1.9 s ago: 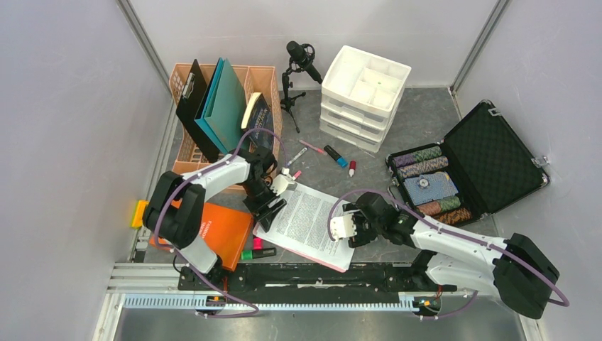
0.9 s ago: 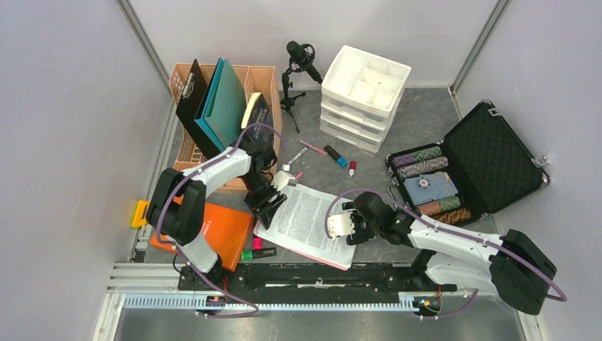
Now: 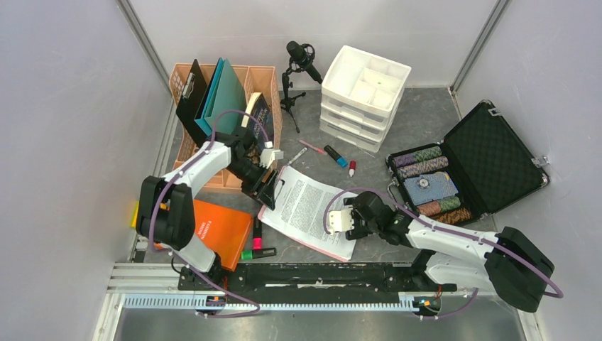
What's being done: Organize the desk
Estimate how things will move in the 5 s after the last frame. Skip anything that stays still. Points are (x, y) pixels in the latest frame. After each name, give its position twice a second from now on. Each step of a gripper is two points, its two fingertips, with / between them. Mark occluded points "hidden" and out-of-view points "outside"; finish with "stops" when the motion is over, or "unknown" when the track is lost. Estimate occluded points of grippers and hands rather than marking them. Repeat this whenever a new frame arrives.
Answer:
pink clipboard with printed paper: (309, 214) (309, 212) (309, 212) (309, 212) (309, 210) (305, 201) (282, 163) (259, 124) (257, 135) (264, 160) (272, 177)
robot's left gripper: (266, 204)/(275, 209) (272, 202)/(279, 205) (271, 207)/(280, 210) (274, 203)/(282, 203) (276, 202)/(280, 203) (276, 203)/(276, 203) (262, 170)/(263, 170) (227, 139)/(228, 139) (211, 155)/(212, 156) (214, 175)/(214, 177) (222, 177)/(222, 178)
robot's right gripper: (360, 223)/(358, 202) (360, 222)/(359, 201) (362, 220)/(361, 199) (362, 220)/(361, 199) (361, 218)/(361, 197) (363, 222)/(363, 197) (368, 204)/(373, 177) (367, 201)/(374, 175) (348, 187)/(355, 158) (311, 165)/(313, 130) (301, 181)/(297, 147)

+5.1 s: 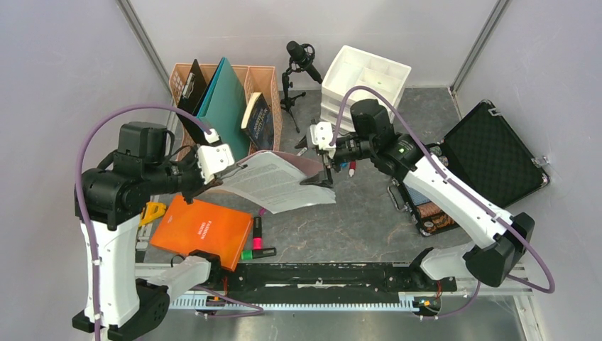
pink clipboard with printed paper: (273, 179) (273, 180) (287, 166) (312, 129) (313, 126) (308, 126) (257, 96) (221, 75) (184, 55) (168, 45) (170, 43)
robot's left gripper: (222, 178)/(223, 180) (225, 178)/(225, 179) (222, 141)/(239, 172) (244, 131)/(265, 150) (281, 123)/(290, 140) (299, 140)/(299, 140) (249, 116)/(249, 116) (172, 76)/(172, 76) (179, 66)/(179, 66) (159, 54)/(159, 54) (164, 50)/(164, 50)
robot's right gripper: (299, 182)/(294, 148) (282, 179)/(281, 172) (300, 162)/(300, 162) (334, 127)/(334, 127) (336, 132)/(336, 132) (335, 133)/(335, 133) (343, 141)/(347, 120) (342, 146)/(347, 125) stops

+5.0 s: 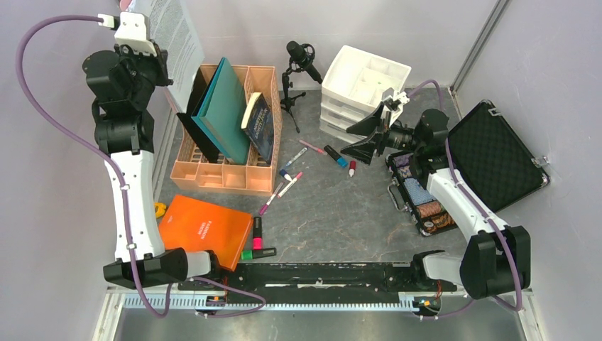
pink clipboard with printed paper: (170, 43) (175, 43) (183, 57) (188, 81) (185, 83) (175, 82) (185, 90) (195, 98) (200, 105) (201, 110) (201, 112)
robot's left gripper: (164, 50)/(164, 50) (168, 51)/(168, 51) (179, 68)/(179, 68) (192, 99)/(192, 99) (188, 101)/(188, 101) (176, 101)/(176, 101) (191, 118)/(191, 118) (197, 117)/(197, 117) (202, 121)/(205, 121) (186, 117)/(209, 118) (173, 146)/(202, 150)
robot's right gripper: (341, 149)/(347, 130) (342, 150)/(347, 131) (342, 151)/(347, 132) (342, 151)/(348, 133) (343, 151)/(348, 133) (343, 152)/(348, 134) (343, 152)/(349, 134) (343, 152)/(349, 134) (343, 152)/(348, 135) (343, 152)/(348, 135) (333, 165)/(340, 143)

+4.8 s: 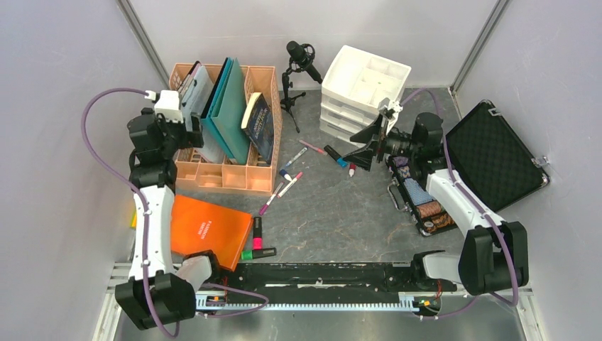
orange book: (202, 231) (202, 231) (202, 231) (202, 231) (201, 230) (201, 228) (202, 224) (202, 220) (203, 213) (209, 209) (213, 208)
robot's left gripper: (171, 124)/(201, 126) (177, 193)/(204, 199) (160, 226)/(187, 228) (150, 237)/(174, 233) (154, 237)/(176, 234) (154, 229)/(176, 227) (159, 230)/(179, 229) (162, 221)/(178, 222) (158, 204)/(175, 210) (170, 184)/(186, 197) (185, 184)/(198, 200)
robot's right gripper: (342, 158)/(349, 139) (303, 205)/(303, 176) (269, 237)/(261, 209) (254, 240)/(246, 213) (248, 239)/(241, 214) (249, 238)/(243, 214) (250, 239)/(243, 214) (250, 235)/(245, 211) (248, 233)/(244, 209) (247, 234)/(245, 208) (252, 241)/(251, 215)

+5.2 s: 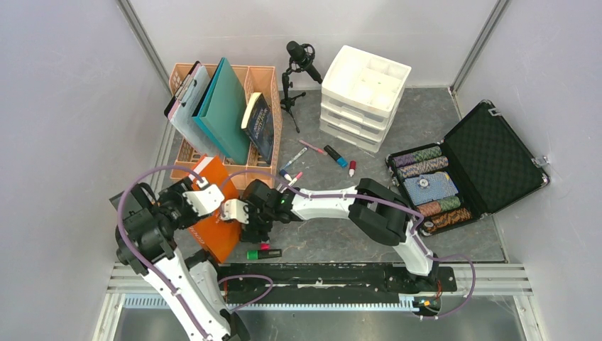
orange book: (214, 208) (226, 209) (234, 209) (236, 211) (236, 211) (228, 204) (222, 196) (223, 196) (222, 195) (223, 186) (230, 178)
robot's left gripper: (189, 186)/(200, 202) (198, 195)/(208, 210) (205, 197)/(214, 212) (209, 199)/(217, 214) (209, 198)/(217, 213) (209, 198)/(217, 213) (204, 191)/(218, 215) (193, 174)/(214, 201) (184, 152)/(205, 177) (185, 155)/(205, 180) (184, 151)/(202, 175)
robot's right gripper: (253, 242)/(251, 217) (262, 225)/(262, 201) (255, 207)/(253, 181) (248, 197)/(244, 172) (247, 191)/(244, 179) (248, 186)/(248, 186) (249, 184)/(249, 184) (249, 184)/(249, 184) (249, 183)/(249, 183) (252, 178)/(252, 178) (263, 173)/(263, 173)

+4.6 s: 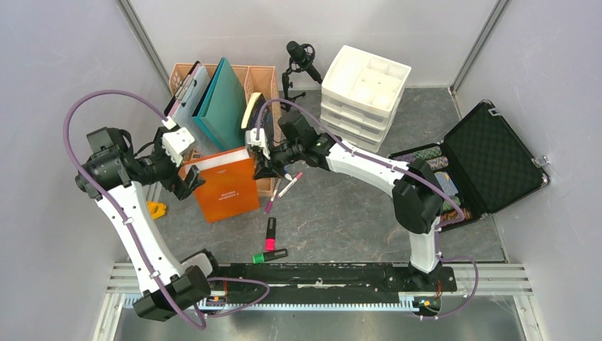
orange book: (223, 185) (231, 177) (231, 177) (232, 178) (232, 179) (231, 179) (211, 138) (191, 95) (142, 62) (124, 58) (135, 68)
robot's left gripper: (186, 155)/(205, 179) (183, 151)/(201, 174) (193, 154)/(205, 176) (207, 166)/(216, 187) (216, 171)/(221, 184) (215, 173)/(220, 183) (206, 160)/(213, 170) (185, 117)/(197, 123) (123, 59)/(140, 58) (96, 69)/(113, 65) (124, 77)/(139, 76)
robot's right gripper: (254, 176)/(254, 176) (262, 173)/(262, 173) (262, 173)/(262, 173) (262, 173)/(262, 173) (262, 173)/(262, 173) (263, 174)/(263, 173) (273, 182)/(273, 162) (289, 176)/(291, 156) (299, 180)/(302, 160) (302, 183)/(303, 163) (304, 184)/(306, 165)

